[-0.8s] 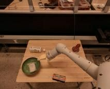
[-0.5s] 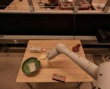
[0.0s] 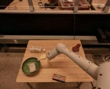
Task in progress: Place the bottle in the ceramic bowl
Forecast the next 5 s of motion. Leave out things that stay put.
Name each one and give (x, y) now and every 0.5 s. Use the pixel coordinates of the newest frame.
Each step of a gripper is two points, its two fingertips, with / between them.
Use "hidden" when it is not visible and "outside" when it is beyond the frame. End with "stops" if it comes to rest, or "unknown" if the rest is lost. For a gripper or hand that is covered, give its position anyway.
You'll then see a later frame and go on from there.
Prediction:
robot's right gripper: (47, 61)/(39, 60) (47, 61)/(39, 60) (47, 61)/(39, 60) (48, 58)/(39, 60) (46, 52)/(38, 58) (46, 51)/(39, 56) (45, 45)/(38, 52) (42, 44)/(36, 51) (40, 45)/(35, 53) (38, 47)/(35, 53) (37, 48)/(36, 49)

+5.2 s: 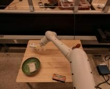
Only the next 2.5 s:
white plastic bottle: (36, 47) (35, 48) (30, 56) (29, 59) (30, 62) (31, 65)
robot's right gripper: (38, 47)/(38, 47) (37, 49)/(37, 49) (32, 56)/(31, 57) (32, 57)/(29, 64) (33, 58)/(30, 67) (35, 55)/(32, 63)

